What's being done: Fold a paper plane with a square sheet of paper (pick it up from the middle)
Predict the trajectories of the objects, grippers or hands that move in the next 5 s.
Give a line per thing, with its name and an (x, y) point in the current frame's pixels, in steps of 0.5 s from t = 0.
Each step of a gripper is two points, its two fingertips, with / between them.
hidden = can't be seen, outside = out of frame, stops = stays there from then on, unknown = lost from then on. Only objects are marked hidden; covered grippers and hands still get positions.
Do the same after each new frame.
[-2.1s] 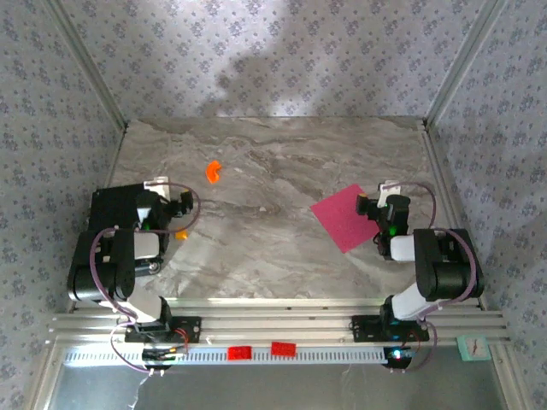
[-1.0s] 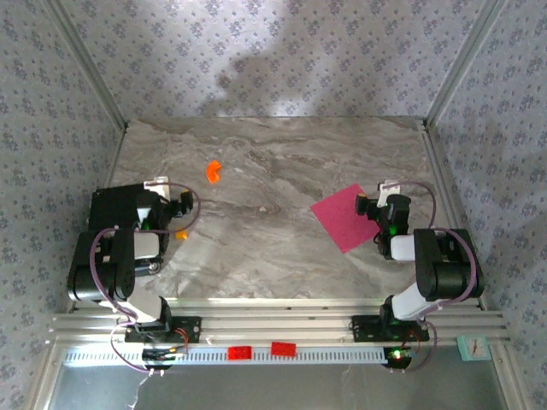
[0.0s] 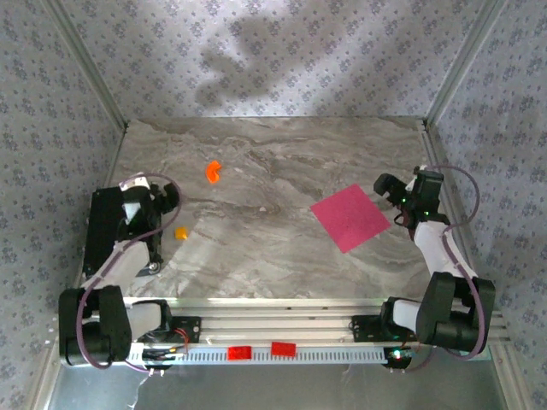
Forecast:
pink square paper sheet: (350, 218) (350, 218) (350, 218) (314, 224) (296, 232) (291, 232) (273, 235) (273, 235) (273, 235) (273, 235) (268, 236)
robot's left gripper: (141, 198)/(169, 186) (162, 210)/(182, 192) (178, 215)/(196, 199) (186, 208)/(205, 192) (185, 212)/(206, 197) (168, 217)/(188, 198) (182, 215)/(199, 197) (228, 216)/(253, 206) (255, 232)/(285, 231) (253, 235)/(283, 237) (243, 239)/(271, 245)
robot's right gripper: (382, 181)/(405, 197) (335, 205)/(354, 222) (329, 208)/(349, 225) (299, 229)/(324, 233) (288, 232)/(314, 235) (289, 225)/(312, 233) (268, 230)/(292, 233) (313, 207)/(334, 221) (335, 218)/(357, 236) stops

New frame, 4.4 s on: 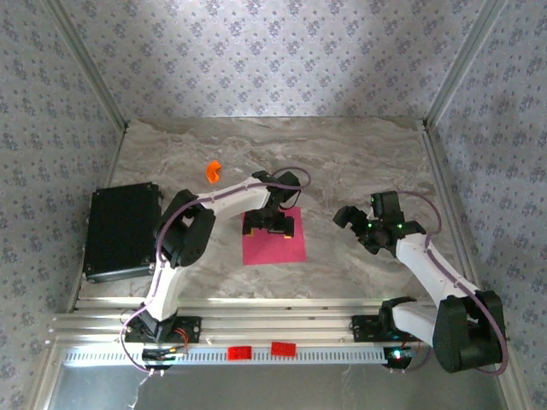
pink square paper sheet: (273, 235) (269, 236) (264, 236) (262, 237) (262, 237) (262, 237) (262, 236) (268, 232) (288, 218) (287, 222) (287, 226)
robot's left gripper: (253, 234)/(282, 236) (247, 239)/(275, 244) (243, 234)/(271, 238) (246, 231)/(275, 231) (246, 233)/(274, 233) (245, 234)/(273, 234) (246, 233)/(272, 234) (257, 232)/(269, 233) (287, 213)/(295, 210) (289, 221)/(296, 216) (282, 230)/(292, 225)
robot's right gripper: (338, 220)/(359, 239) (337, 221)/(358, 239) (335, 221)/(356, 239) (323, 222)/(346, 237) (317, 223)/(342, 235) (318, 223)/(343, 236) (319, 222)/(344, 235) (323, 219)/(348, 233) (344, 221)/(364, 241) (339, 217)/(357, 236) (332, 215)/(350, 232)

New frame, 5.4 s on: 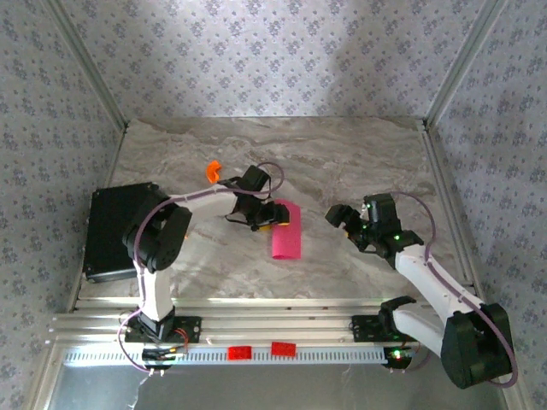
pink square paper sheet: (286, 229) (282, 230) (281, 231) (281, 231) (282, 231) (282, 231) (278, 237) stops
robot's left gripper: (270, 227)/(286, 223) (263, 228)/(279, 224) (261, 229)/(275, 225) (261, 229)/(276, 225) (261, 229)/(277, 225) (262, 229)/(278, 226) (262, 230)/(277, 227) (260, 236)/(273, 232) stops
robot's right gripper: (328, 216)/(345, 231) (318, 222)/(331, 231) (314, 228)/(318, 231) (306, 231)/(309, 232) (294, 234)/(294, 235) (290, 236)/(291, 236) (287, 243)/(288, 243) (287, 243)/(288, 244) (286, 241)/(288, 243) (311, 223)/(315, 226) (323, 227)/(327, 231)

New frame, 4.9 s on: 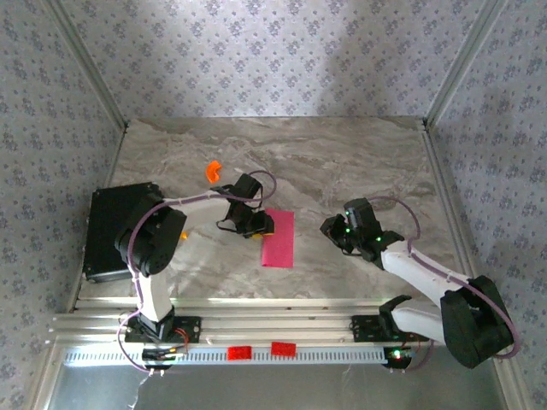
robot's right gripper: (323, 227)/(327, 231) (323, 227)/(327, 231) (323, 229)/(327, 232) (323, 230)/(327, 233) (322, 230)/(327, 234) (321, 231)/(326, 235) (319, 233)/(323, 238) (314, 232)/(319, 236) (313, 233)/(317, 237) (310, 234)/(315, 238) (300, 234)/(302, 235)

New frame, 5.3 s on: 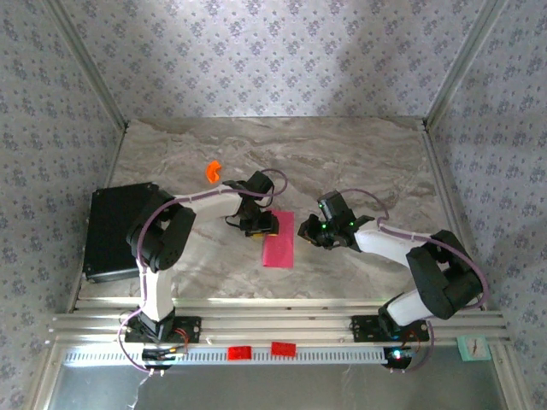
pink square paper sheet: (278, 238) (278, 238) (278, 238) (279, 239) (286, 240) (292, 241) (297, 242) stops
robot's left gripper: (260, 237)/(273, 236) (260, 237)/(273, 236) (260, 237)/(273, 236) (260, 237)/(273, 236) (261, 233)/(274, 231) (287, 218)/(287, 218) (294, 233)/(294, 233) (286, 241)/(286, 241) (285, 233)/(285, 233) (281, 232)/(281, 232) (287, 228)/(287, 228)
robot's right gripper: (300, 234)/(302, 235) (300, 235)/(300, 235) (287, 233)/(287, 234) (284, 238)/(285, 238) (294, 240)/(294, 240) (303, 241)/(304, 242) stops

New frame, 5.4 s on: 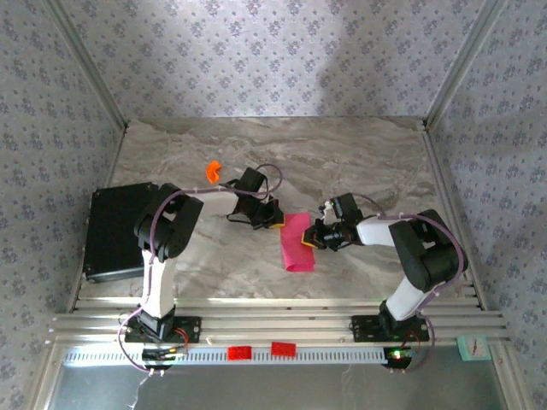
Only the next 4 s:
robot's left gripper: (282, 223)/(283, 223) (277, 214)/(277, 214) (288, 219)/(288, 219) (281, 216)/(281, 216) (277, 209)/(277, 209) (290, 233)/(290, 233) (284, 242)/(284, 242) (289, 242)/(289, 242) (284, 248)/(284, 248)

